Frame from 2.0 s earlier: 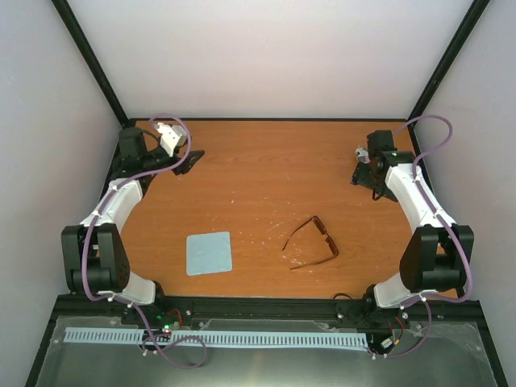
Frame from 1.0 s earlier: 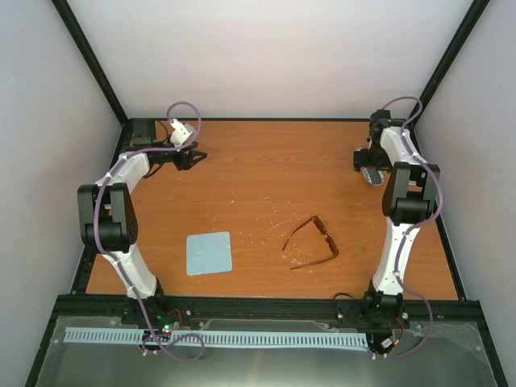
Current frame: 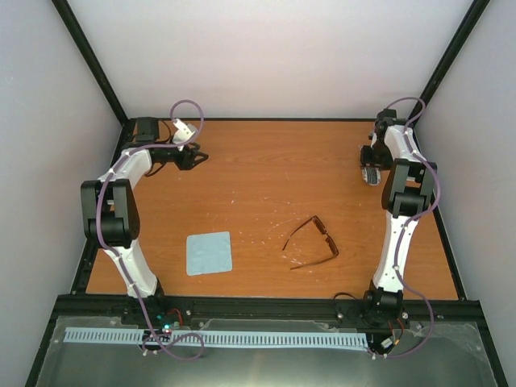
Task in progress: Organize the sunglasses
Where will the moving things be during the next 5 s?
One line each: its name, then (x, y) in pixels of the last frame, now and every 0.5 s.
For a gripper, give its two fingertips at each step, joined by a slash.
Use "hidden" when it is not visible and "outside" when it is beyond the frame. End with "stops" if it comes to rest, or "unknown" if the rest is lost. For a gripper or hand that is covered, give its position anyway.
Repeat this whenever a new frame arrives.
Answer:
flag-patterned glasses case: (370, 165) (330, 163) (289, 161) (274, 161) (273, 162) (272, 163) (270, 163) (270, 166) (272, 174) (265, 206) (259, 234)
left gripper: (209, 156)/(200, 146) (234, 160)/(227, 148) (260, 163)/(254, 151) (268, 161)/(265, 152) (268, 158)/(267, 152) (268, 157)/(268, 151) (267, 158)/(269, 151) (266, 165)/(268, 154) (265, 180)/(266, 163) (265, 184)/(267, 172) (261, 186)/(261, 177)
right gripper: (362, 167)/(364, 152) (324, 166)/(325, 155) (286, 164)/(287, 159) (271, 165)/(272, 162) (269, 167)/(270, 164) (268, 168)/(269, 165) (267, 169)/(268, 165) (267, 172)/(268, 168) (269, 177)/(270, 174) (272, 178)/(272, 175) (274, 180)/(275, 177)

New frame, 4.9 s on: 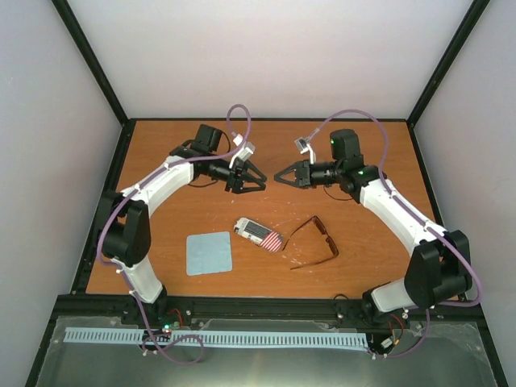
left gripper: (265, 188)/(267, 179) (236, 183)/(232, 171) (228, 195)/(224, 183) (243, 220)/(239, 212) (249, 231)/(246, 224) (251, 235)/(248, 228) (221, 189)/(216, 186) stops
right gripper: (274, 179)/(275, 176) (276, 199)/(272, 196) (278, 229)/(269, 224) (274, 251)/(267, 239) (274, 243)/(266, 233) (288, 225)/(274, 224) (278, 218)/(251, 216) (283, 228)/(249, 224) (280, 232)/(248, 230) (278, 236)/(248, 235) (271, 236)/(251, 236)

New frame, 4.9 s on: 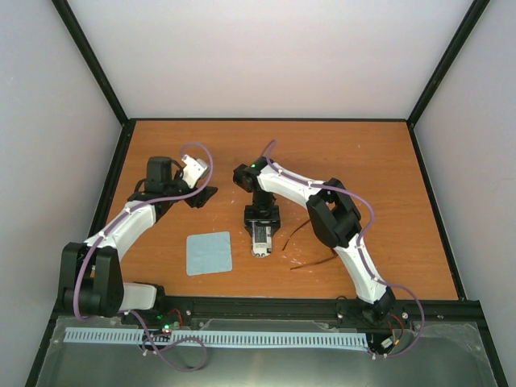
flag-patterned glasses case: (261, 234) (259, 233) (256, 232) (257, 228) (257, 224) (257, 220) (258, 216) (258, 212) (258, 208) (259, 204) (259, 200)
left gripper: (218, 189)/(212, 186) (221, 192)/(215, 189) (224, 194)/(217, 191) (226, 196)/(218, 190) (227, 198)/(219, 189) (228, 200)/(221, 188) (229, 202)/(222, 187) (231, 204)/(223, 186) (232, 206)/(224, 185) (233, 208)/(226, 183) (235, 210)/(227, 182)
right gripper: (272, 236)/(252, 236) (269, 235)/(249, 235) (267, 234)/(248, 234) (267, 231)/(249, 229) (266, 228)/(250, 224) (266, 225)/(251, 220) (266, 222)/(252, 215) (265, 219)/(253, 210) (265, 216)/(255, 206) (265, 213)/(256, 201) (264, 210)/(257, 196)

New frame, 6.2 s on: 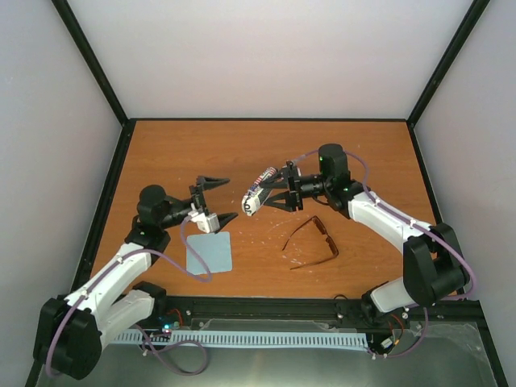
flag-patterned glasses case: (260, 191) (254, 193) (249, 195) (245, 199) (242, 204) (252, 196) (249, 222) (246, 247) stops
left gripper: (238, 214)/(230, 180) (239, 213)/(235, 182) (240, 213)/(240, 185) (241, 215)/(241, 189) (240, 219)/(239, 195) (239, 220)/(239, 205) (242, 220)/(241, 197) (241, 216)/(237, 184) (220, 192)/(211, 168) (209, 182)/(197, 162) (208, 185)/(196, 165)
right gripper: (264, 203)/(260, 185) (259, 205)/(255, 186) (255, 206)/(250, 187) (252, 209)/(246, 190) (251, 213)/(245, 193) (260, 205)/(252, 188) (259, 197)/(254, 186) (259, 199)/(256, 193) (268, 237)/(263, 233) (270, 254)/(264, 252) (267, 243)/(257, 241)

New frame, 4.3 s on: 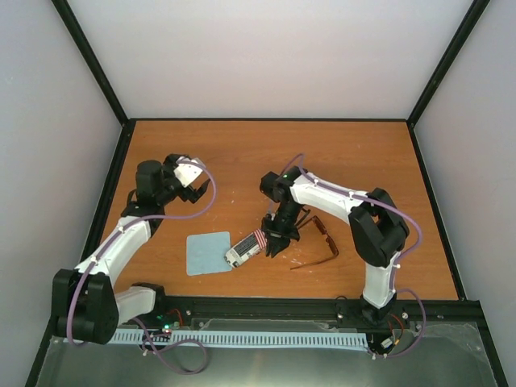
flag-patterned glasses case: (247, 248) (245, 246) (245, 245) (244, 244) (244, 244) (244, 244) (234, 240) (231, 237) stops
left gripper: (210, 180)/(198, 160) (208, 184)/(196, 164) (209, 183)/(196, 164) (196, 180)/(183, 162) (200, 192)/(189, 176) (219, 225)/(214, 215) (227, 229)/(223, 220) (227, 220)/(233, 213) (232, 223)/(242, 213) (238, 233)/(250, 219) (241, 241)/(253, 227)
right gripper: (272, 257)/(267, 255) (267, 250)/(260, 248) (271, 228)/(255, 227) (268, 228)/(245, 228) (269, 243)/(257, 243) (265, 250)/(256, 251) (255, 250)/(246, 249) (275, 231)/(262, 228) (285, 228)/(270, 223) (288, 233)/(273, 227) (288, 235)/(273, 229)

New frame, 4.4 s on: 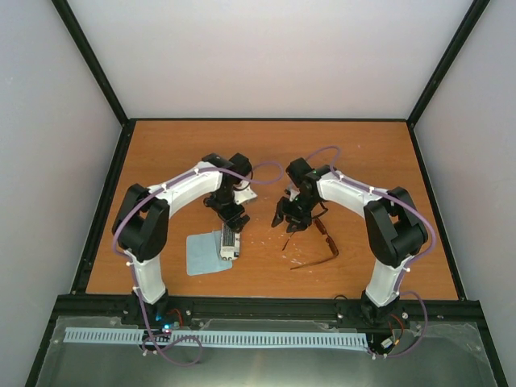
flag-patterned glasses case: (231, 237) (230, 237) (230, 237) (228, 234) (236, 227) (259, 209) (272, 192) (276, 188) stops
left gripper: (238, 231)/(249, 218) (241, 240)/(253, 226) (246, 241)/(258, 226) (243, 236)/(254, 224) (247, 229)/(256, 219) (267, 209)/(271, 202) (277, 189)/(278, 184) (279, 184)/(280, 180) stops
right gripper: (288, 232)/(272, 227) (288, 235)/(273, 229) (288, 235)/(274, 229) (290, 236)/(276, 230) (291, 236)/(278, 230) (292, 217)/(284, 211) (292, 185)/(292, 180) (286, 186)/(285, 182) (280, 193)/(280, 189) (277, 191)/(277, 188) (276, 191)/(276, 188)

